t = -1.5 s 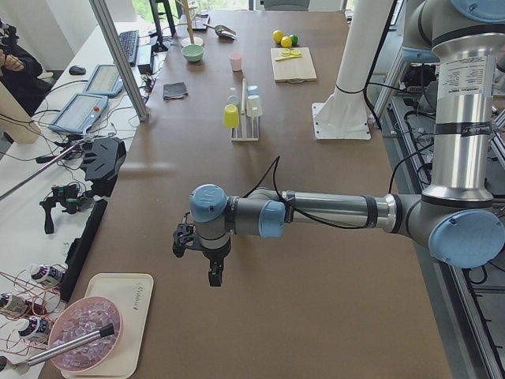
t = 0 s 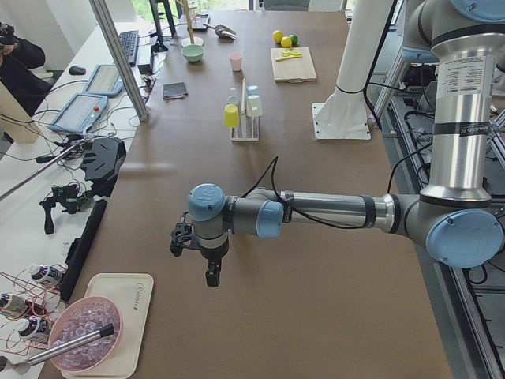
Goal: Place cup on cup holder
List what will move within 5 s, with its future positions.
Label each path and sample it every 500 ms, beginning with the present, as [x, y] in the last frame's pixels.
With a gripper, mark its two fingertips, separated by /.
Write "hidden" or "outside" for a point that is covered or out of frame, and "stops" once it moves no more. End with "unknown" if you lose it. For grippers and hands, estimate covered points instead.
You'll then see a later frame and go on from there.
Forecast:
robot's left gripper: [216, 282]/[220, 254] [216, 281]/[220, 253] [216, 280]/[220, 253] [202, 273]/[207, 247] [181, 243]/[190, 220] [183, 228]/[192, 207] [197, 226]/[207, 207] [208, 227]/[218, 208] [214, 230]/[223, 211] [220, 229]/[227, 210] [229, 231]/[236, 212]
robot's right gripper: [259, 8]/[258, 1] [250, 8]/[249, 1] [248, 17]/[244, 11] [240, 24]/[233, 17] [237, 38]/[227, 30] [233, 47]/[221, 42] [235, 55]/[221, 52] [240, 62]/[226, 60] [240, 63]/[226, 63] [242, 66]/[227, 66] [242, 67]/[228, 67]

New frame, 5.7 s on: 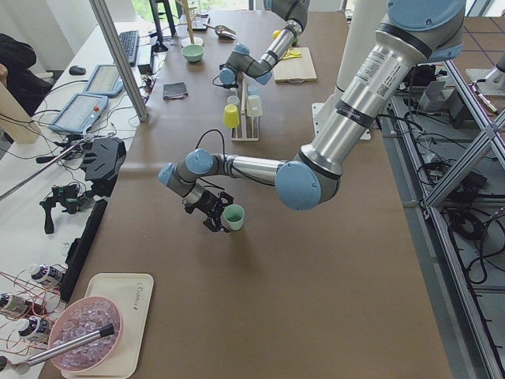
green cup: [234, 216] [234, 216] [234, 216] [234, 216] [234, 216] [235, 216] [234, 214] [227, 209] [216, 194] [205, 177] [195, 165]
robot's left gripper: [228, 231]/[237, 213] [225, 227]/[236, 210] [228, 228]/[239, 211] [227, 230]/[239, 212] [229, 229]/[240, 212] [232, 228]/[243, 212] [234, 226]/[243, 213] [227, 222]/[236, 209] [206, 206]/[218, 193] [195, 190]/[208, 180] [180, 180]/[193, 172]

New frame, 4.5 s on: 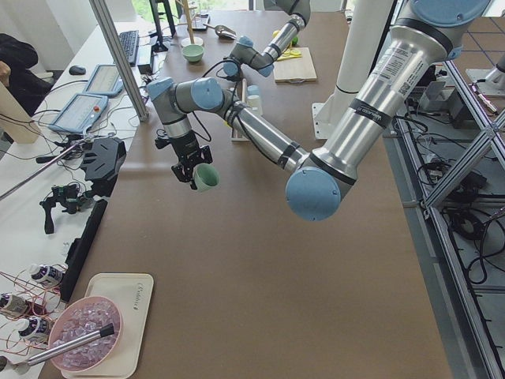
green cup: [205, 177] [195, 164] [186, 151] [198, 127] [210, 104] [223, 88] [236, 86] [246, 89] [254, 92] stops
pink cup: hidden hidden hidden hidden hidden [231, 27] [232, 29] [232, 34] [232, 41] [228, 46] [225, 50]
robot's left gripper: [194, 190]/[207, 180] [180, 180]/[193, 172] [171, 152]/[184, 145] [172, 118]/[185, 111] [197, 102]/[209, 95] [212, 90]/[223, 82] [230, 88]/[240, 82] [241, 89]/[251, 83] [246, 92]/[255, 87] stops
robot's right gripper: [244, 59]/[230, 58] [242, 58]/[231, 57] [237, 51]/[227, 51] [235, 38]/[224, 36] [237, 31]/[227, 28] [239, 29]/[229, 26] [239, 32]/[229, 30] [241, 41]/[231, 40] [239, 47]/[228, 47] [233, 54]/[221, 53] [228, 59]/[217, 57]

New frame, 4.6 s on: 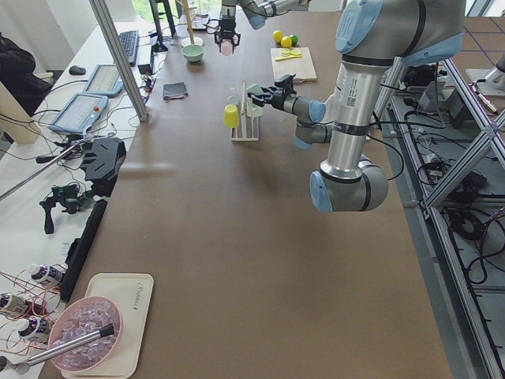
green cup: [256, 94] [253, 93] [251, 93] [249, 93] [248, 95] [247, 97] [248, 100] [252, 110] [253, 117] stops
pink cup: [226, 47] [224, 51] [221, 54] [221, 58] [222, 61] [223, 61] [223, 58] [223, 60] [224, 64] [226, 70] [227, 73]
robot's left gripper: [247, 94]/[256, 89] [246, 94]/[255, 89] [243, 93]/[252, 88] [241, 96]/[250, 91] [241, 96]/[249, 92] [239, 96]/[248, 92] [240, 98]/[248, 93] [242, 100]/[251, 96] [242, 102]/[254, 95] [238, 97]/[250, 90] [224, 79]/[237, 72]
robot's right gripper: [231, 55]/[219, 54] [227, 61]/[216, 58] [225, 64]/[213, 61] [224, 63]/[212, 60] [224, 64]/[212, 60] [228, 69]/[216, 65] [225, 63]/[213, 60] [225, 64]/[214, 62] [226, 69]/[215, 67] [228, 76]/[217, 74] [233, 82]/[220, 79]

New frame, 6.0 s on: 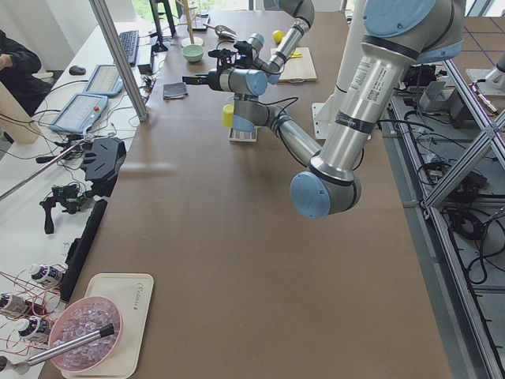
robot's left gripper: [181, 82]/[198, 80] [171, 106]/[190, 104] [165, 134]/[183, 130] [164, 141]/[182, 136] [163, 158]/[181, 150] [167, 188]/[184, 178] [174, 217]/[189, 204] [178, 241]/[187, 220] [183, 254]/[188, 229] [194, 264]/[197, 237] [203, 267]/[205, 240]

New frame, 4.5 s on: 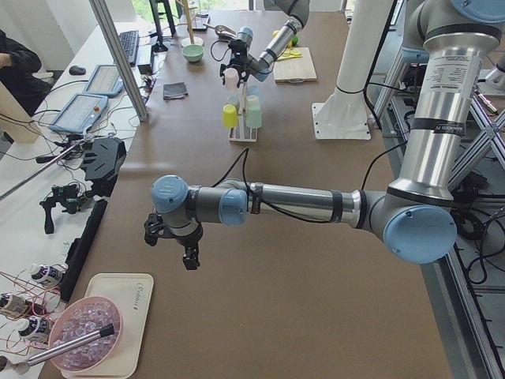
pink cup: [231, 79] [231, 79] [231, 84] [232, 92] stops
robot's left gripper: [195, 264]/[197, 237] [203, 267]/[205, 240] [203, 268]/[205, 240] [203, 267]/[205, 240] [214, 271]/[215, 243] [220, 276]/[220, 247] [220, 278]/[220, 249] stops
robot's right gripper: [237, 86]/[223, 84] [237, 86]/[224, 84] [240, 85]/[222, 82] [240, 85]/[222, 82] [238, 84]/[220, 80] [226, 80]/[209, 77] [217, 75]/[203, 73] [216, 70]/[207, 66] [222, 50]/[219, 43] [243, 30]/[244, 22] [255, 15]/[255, 8]

